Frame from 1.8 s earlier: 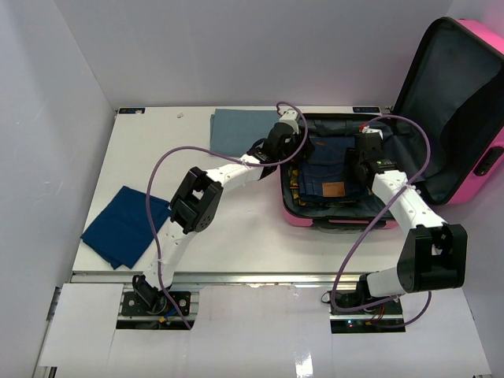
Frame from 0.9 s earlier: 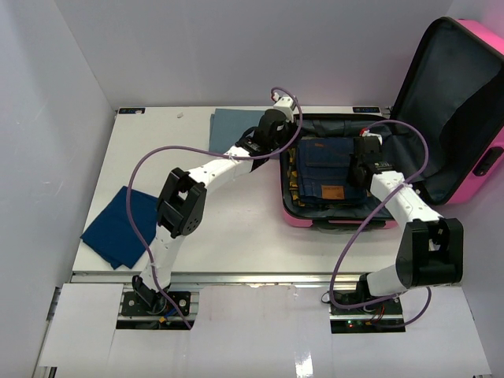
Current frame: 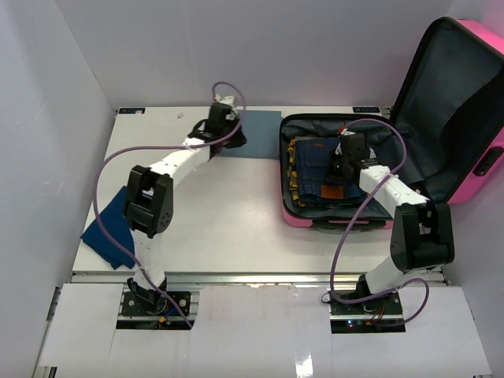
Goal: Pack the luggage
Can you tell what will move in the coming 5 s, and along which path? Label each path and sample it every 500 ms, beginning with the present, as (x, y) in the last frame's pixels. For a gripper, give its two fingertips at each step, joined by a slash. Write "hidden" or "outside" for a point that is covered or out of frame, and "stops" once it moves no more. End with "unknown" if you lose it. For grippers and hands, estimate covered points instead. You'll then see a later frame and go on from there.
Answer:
folded grey-blue cloth: (246, 134) (246, 134) (246, 134) (246, 134) (235, 144) (223, 155) (215, 163) stops
robot's left gripper: (247, 140)/(247, 140) (206, 153)/(206, 153) (203, 149)/(217, 144) (207, 149)/(220, 144) (213, 148)/(213, 148) (195, 172)/(195, 172) (179, 192)/(186, 188) (171, 177)/(188, 166) (170, 178)/(186, 169) (170, 168)/(185, 159) (173, 164)/(184, 158)
robot's right gripper: (327, 178)/(327, 178) (328, 167)/(328, 167) (331, 166)/(333, 166) (335, 161)/(337, 162) (333, 165)/(336, 165) (324, 168)/(330, 168) (302, 168)/(314, 167) (262, 157)/(278, 152) (244, 151)/(260, 145) (238, 153)/(254, 148) (237, 153)/(255, 149)

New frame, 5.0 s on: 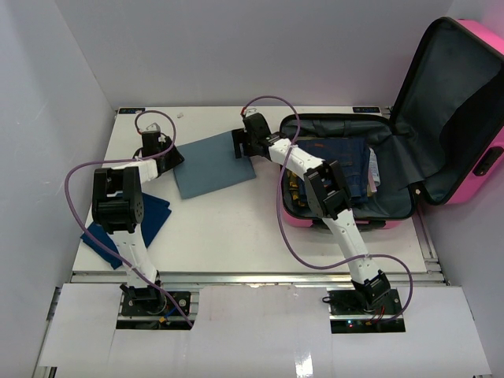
folded grey-blue cloth: (213, 164) (213, 163) (214, 164) (215, 164) (220, 166) (228, 168) (237, 170) (266, 156) (316, 157) (335, 163) (336, 167)
robot's left gripper: (174, 163)/(183, 158) (180, 160)/(180, 160) (180, 160)/(180, 160) (182, 161)/(182, 161) (190, 164)/(190, 164) (198, 161)/(198, 161) (207, 155)/(207, 155) (243, 137)/(243, 137) (288, 145)/(288, 145) (301, 149)/(301, 149) (302, 153)/(302, 153)
robot's right gripper: (236, 153)/(254, 149) (231, 149)/(248, 146) (233, 148)/(248, 146) (237, 150)/(242, 150) (247, 158)/(248, 158) (245, 152)/(245, 152) (255, 148)/(255, 147) (288, 135)/(288, 134) (336, 138)/(337, 138) (363, 144)/(364, 144) (366, 147)/(366, 147)

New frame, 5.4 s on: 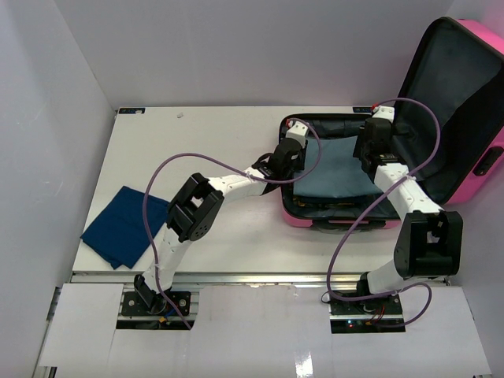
folded navy cloth: (126, 227) (126, 227) (126, 227) (126, 227) (126, 227) (126, 227) (126, 227) (126, 227) (126, 227) (128, 226) (150, 209)
robot's left gripper: (297, 152)/(303, 153) (291, 145)/(305, 149) (305, 150)/(306, 151) (301, 176)/(301, 176) (300, 172)/(300, 172) (304, 147)/(304, 147) (296, 147)/(297, 147) (171, 136)/(171, 136) (135, 201)/(135, 201) (144, 216)/(144, 216) (163, 198)/(163, 198)
robot's right gripper: (362, 148)/(373, 150) (366, 142)/(376, 144) (354, 170)/(354, 170) (351, 165)/(351, 165) (350, 179)/(350, 179) (335, 178)/(335, 178) (343, 166)/(343, 166) (331, 164)/(331, 164) stops

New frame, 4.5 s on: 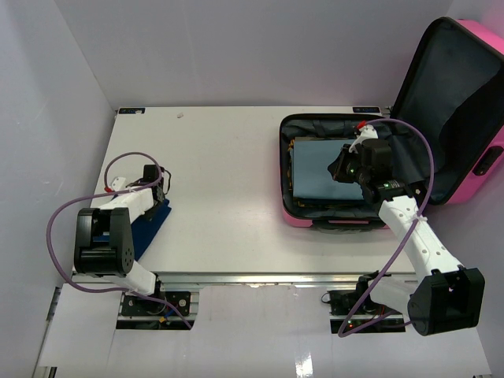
folded navy cloth: (128, 226) (150, 209) (188, 203) (200, 200) (202, 200) (202, 200) (202, 200) (202, 200) (202, 200) (204, 198) (209, 193)
robot's left gripper: (144, 215)/(144, 215) (166, 197)/(166, 197) (206, 194)/(206, 194) (202, 176)/(215, 169) (163, 195)/(175, 183) (155, 206)/(167, 193) (157, 200)/(168, 188) (158, 199)/(168, 189) (164, 196)/(168, 193) (169, 195)/(170, 194) (175, 185)/(176, 184)
robot's right gripper: (329, 167)/(329, 167) (330, 167)/(330, 167) (333, 164)/(333, 164) (316, 159)/(323, 158) (239, 163)/(254, 155) (231, 196)/(244, 188) (231, 197)/(243, 188) (229, 196)/(241, 188) (229, 197)/(239, 189) (232, 195)/(232, 195) (238, 195)/(239, 194)

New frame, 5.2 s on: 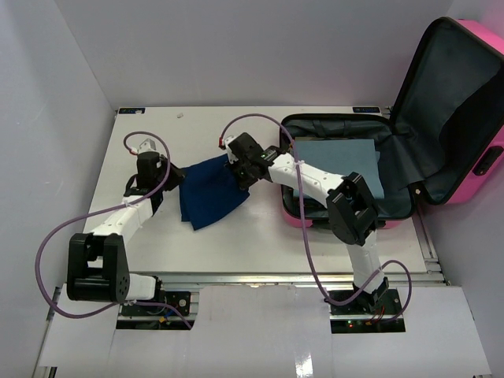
folded navy cloth: (212, 191) (250, 174) (292, 156) (327, 155) (334, 160) stops
robot's left gripper: (182, 174)/(184, 173) (202, 145)/(204, 144) (263, 131)/(265, 130) (298, 129)/(299, 129) (299, 141)/(300, 141) (294, 131)/(305, 134) (306, 159)/(306, 159) (303, 163)/(303, 163) (283, 160)/(289, 162) (270, 149)/(283, 152) (281, 163)/(281, 163)
robot's right gripper: (239, 185)/(239, 185) (256, 165)/(256, 165) (317, 153)/(318, 153) (363, 160)/(364, 160) (364, 172)/(365, 172) (365, 152)/(382, 155) (355, 178)/(355, 178) (357, 161)/(357, 161) (358, 171)/(359, 172) (373, 131)/(395, 137) (422, 127)/(451, 141)

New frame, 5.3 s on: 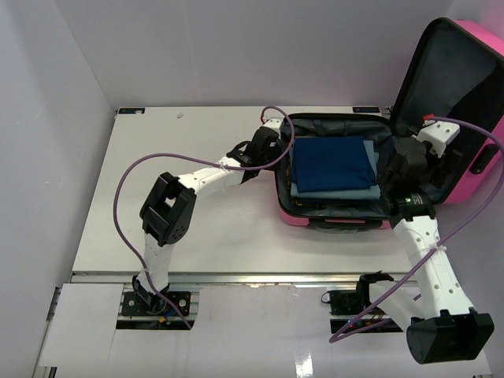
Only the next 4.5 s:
pink hard-shell suitcase: (398, 137) (398, 137) (398, 137) (398, 137) (397, 137) (393, 137) (381, 136) (363, 140) (341, 150) (339, 152)
robot's left gripper: (279, 161)/(279, 161) (278, 161)/(278, 161) (277, 161)/(277, 161) (277, 161)/(277, 161) (277, 160)/(277, 160) (276, 161)/(276, 161) (272, 160)/(272, 160) (271, 160)/(271, 160) (269, 159)/(269, 159) (262, 159)/(272, 160)
robot's right gripper: (428, 149)/(454, 164) (443, 145)/(466, 164) (458, 155)/(478, 178) (448, 152)/(469, 173) (451, 158)/(468, 173) (466, 166)/(467, 166) (438, 160)/(439, 161) (400, 159)/(407, 160) (334, 182)/(346, 179) (342, 173)/(359, 171)

